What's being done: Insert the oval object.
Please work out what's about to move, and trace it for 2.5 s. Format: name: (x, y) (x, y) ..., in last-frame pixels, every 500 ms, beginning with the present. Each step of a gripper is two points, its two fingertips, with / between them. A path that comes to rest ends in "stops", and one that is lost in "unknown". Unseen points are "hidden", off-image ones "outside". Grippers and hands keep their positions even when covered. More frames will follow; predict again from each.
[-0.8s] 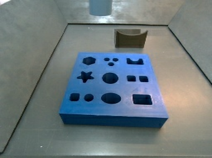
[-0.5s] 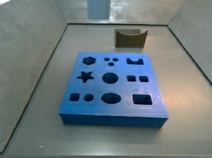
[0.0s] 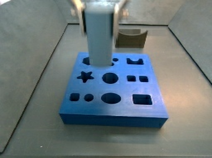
gray-blue oval peg: (100, 36) (104, 65) (105, 71) (106, 77) (111, 80) (110, 86)
gripper: (110, 33)/(89, 31) (113, 66)/(95, 63) (120, 80)/(102, 77) (120, 76)/(102, 73) (120, 79)/(102, 76) (118, 90)/(102, 87)

